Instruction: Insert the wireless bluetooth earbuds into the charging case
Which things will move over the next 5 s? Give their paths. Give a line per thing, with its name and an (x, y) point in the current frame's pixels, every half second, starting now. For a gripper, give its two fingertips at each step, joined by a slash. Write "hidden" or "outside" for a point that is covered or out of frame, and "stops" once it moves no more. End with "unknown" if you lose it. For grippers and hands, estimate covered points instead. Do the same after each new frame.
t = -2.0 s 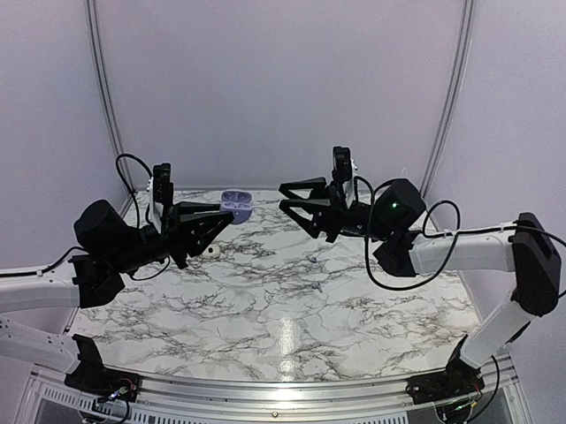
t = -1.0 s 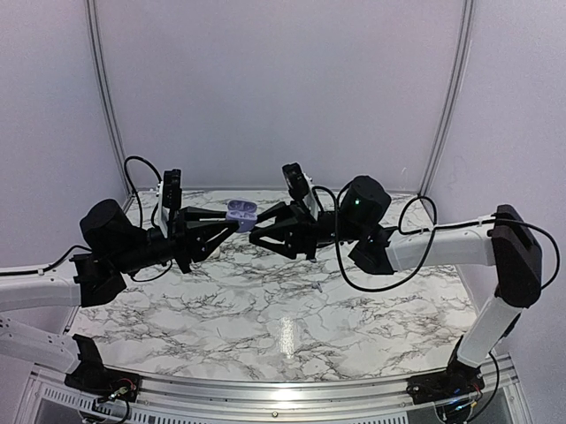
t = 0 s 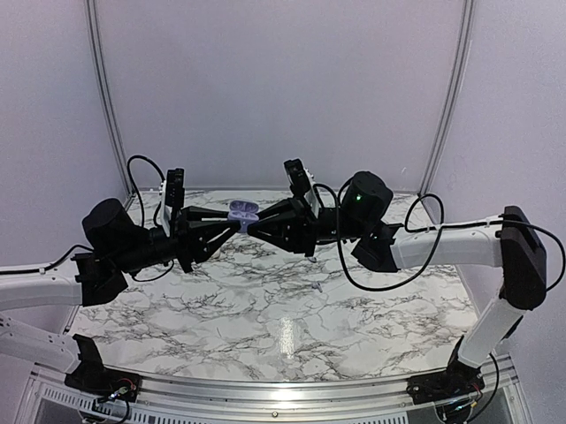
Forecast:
purple charging case: (243, 216) (244, 210) (244, 207) (244, 207) (244, 208) (243, 208) (243, 208) (243, 208) (240, 216) (236, 226) (232, 235)
robot's left gripper: (236, 217)/(238, 224) (240, 215)/(243, 225) (242, 212)/(245, 221) (242, 211)/(245, 222) (242, 211)/(245, 223) (241, 209)/(245, 224) (241, 210)/(244, 221) (241, 212)/(243, 219) (237, 219)/(239, 226) (229, 234)/(231, 241) (229, 237)/(231, 244)
robot's right gripper: (249, 229)/(247, 224) (249, 224)/(248, 219) (249, 222)/(247, 216) (249, 222)/(247, 216) (249, 222)/(247, 217) (249, 223)/(247, 217) (248, 223)/(247, 218) (250, 222)/(248, 217) (270, 227)/(265, 211) (315, 217)/(329, 200) (314, 271)/(327, 258)

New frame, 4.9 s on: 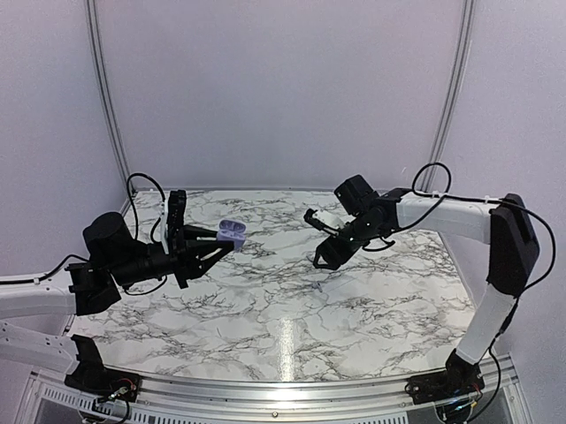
purple earbud: (317, 286) (317, 286) hidden hidden (307, 226) (296, 201) (263, 210) (228, 224) (228, 222) (226, 222) (222, 220)
robot's left gripper: (229, 237)/(231, 245) (229, 238)/(231, 245) (230, 239)/(233, 246) (230, 239)/(233, 246) (225, 240)/(228, 248) (218, 241)/(221, 252) (228, 242)/(230, 253) (229, 236)/(231, 245) (228, 232)/(231, 241) (229, 233)/(231, 242) (227, 228)/(230, 237)
robot's right gripper: (315, 266)/(329, 253) (309, 284)/(321, 271) (313, 290)/(321, 280) (314, 287)/(317, 284) (302, 233)/(305, 229) (296, 197)/(297, 190) (238, 239)/(239, 229) (227, 232)/(230, 223) (226, 224)/(229, 216) (225, 225)/(228, 217) (220, 228)/(225, 215)

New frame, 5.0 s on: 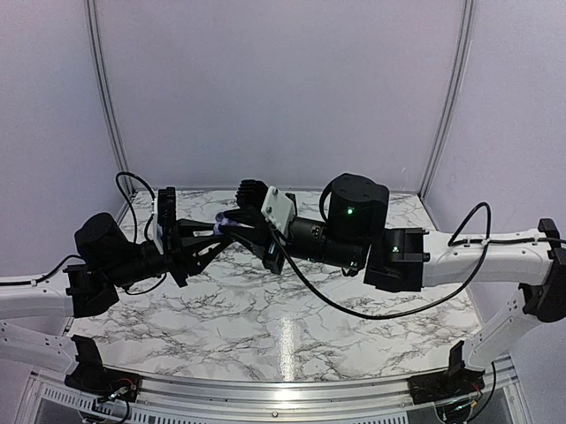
purple earbud: (222, 220) (221, 220) (221, 220) (220, 221) hidden (221, 219) (224, 224) (226, 229) stops
robot's right gripper: (221, 227)/(226, 215) (216, 235)/(225, 213) (227, 217)/(236, 196) (221, 216)/(228, 201) (216, 214)/(222, 202) (227, 208)/(233, 193) (226, 229)/(231, 211) (222, 239)/(226, 222) (219, 248)/(223, 225) (257, 187)/(265, 167) (311, 229)/(320, 221)

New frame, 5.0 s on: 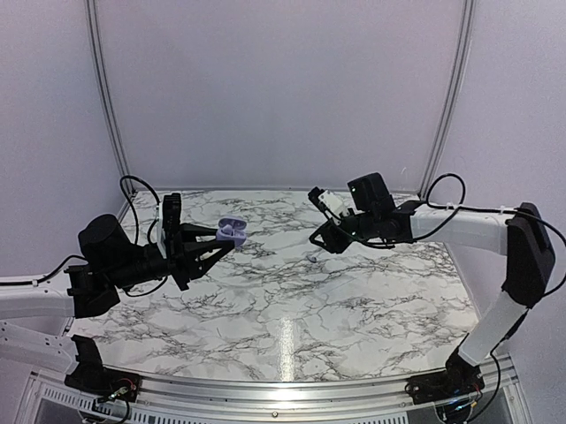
purple charging case: (232, 231) (231, 231) (230, 232) (228, 235) (225, 247) (222, 257) (221, 262) (220, 262) (220, 261) (214, 254) (202, 244)
purple earbud: (227, 231) (227, 230) (226, 232) (225, 235) (222, 248) (220, 259) (220, 265) (218, 264) (218, 264) (211, 256) (199, 246)
purple earbud: (311, 259) (311, 259) (311, 259) (310, 259) (298, 248) (288, 247) (277, 260) (265, 267) (261, 281) (268, 317) (270, 354)
robot's left gripper: (229, 235)/(232, 244) (229, 234)/(232, 242) (229, 234)/(232, 243) (226, 239)/(229, 248) (222, 252)/(226, 263) (219, 259)/(221, 270) (219, 266)/(222, 277) (217, 263)/(220, 275) (217, 265)/(219, 277) (210, 252)/(213, 263) (199, 246)/(204, 255)
robot's right gripper: (312, 239)/(321, 232) (314, 264)/(322, 258) (312, 263)/(318, 257) (313, 261)/(316, 258) (310, 228)/(311, 226) (296, 249)/(297, 248) (280, 268)/(279, 268) (274, 265)/(274, 264) (264, 278)/(263, 277) (283, 311)/(284, 311) (288, 311)/(293, 306)

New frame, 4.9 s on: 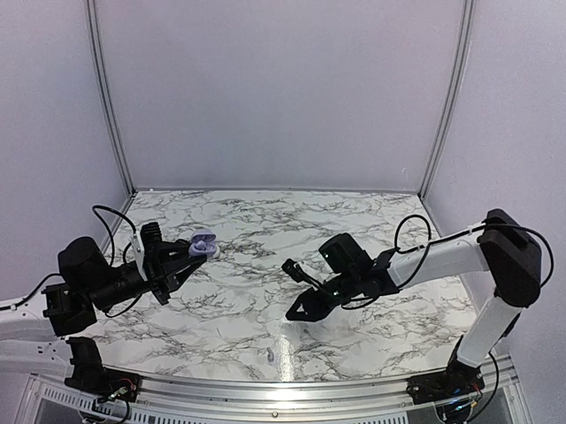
purple charging case: (203, 244) (200, 248) (208, 275) (210, 297) (209, 301) (208, 300) (207, 297) stops
purple earbud: (200, 246) (197, 249) (203, 277) (205, 301) (204, 305) (204, 303) (202, 300) stops
purple earbud: (270, 354) (269, 352) (269, 352) (269, 352) (269, 352) (268, 348) (265, 341) (263, 335) stops
robot's left gripper: (200, 247)/(205, 257) (193, 242)/(198, 251) (207, 278)/(208, 290) (208, 300)/(206, 313) (208, 303)/(205, 316) (206, 301)/(203, 314) (205, 298)/(203, 311) stops
robot's right gripper: (288, 316)/(292, 313) (273, 337)/(278, 322) (279, 342)/(280, 320) (283, 351)/(280, 325) (275, 355)/(269, 331) (267, 351)/(261, 332) (253, 331)/(252, 315) (248, 331)/(250, 316) (261, 334)/(264, 324) (262, 334)/(264, 327) (265, 337)/(266, 331)

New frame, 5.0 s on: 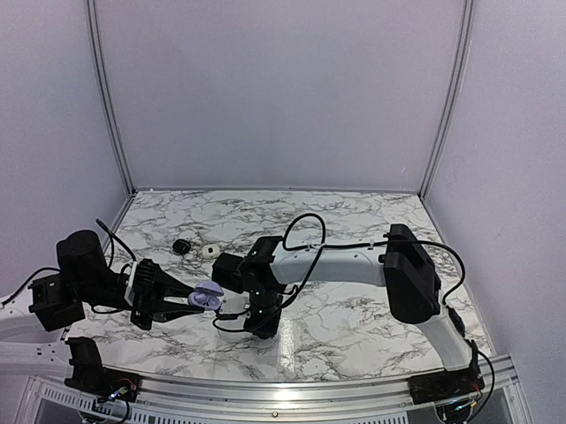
purple charging case: (206, 296) (207, 288) (207, 280) (207, 276) (208, 276) (208, 276) (207, 276) (206, 269) (205, 243) (198, 216) (196, 208)
purple earbud: (201, 299) (203, 291) (203, 282) (203, 278) (204, 278) (204, 278) (203, 279) (201, 272) (201, 245) (195, 218) (191, 210)
purple earbud: (263, 337) (270, 328) hidden hidden hidden hidden hidden hidden (273, 193) (245, 186) (219, 201)
robot's left gripper: (204, 296)/(202, 309) (205, 292)/(204, 305) (204, 278)/(205, 290) (205, 278)/(206, 290) (206, 278)/(207, 290) (205, 278)/(206, 290) (205, 278)/(205, 291) (204, 275)/(205, 287) (203, 244)/(206, 256) (196, 217)/(201, 227) (193, 210)/(199, 220)
robot's right gripper: (265, 337)/(266, 331) (265, 334)/(266, 330) (274, 308)/(276, 304) (303, 334)/(305, 330) (319, 353)/(322, 348) (319, 357)/(324, 348) (321, 360)/(323, 354) (295, 322)/(297, 318) (271, 187)/(274, 185) (250, 176)/(251, 175) (218, 199)/(219, 197)

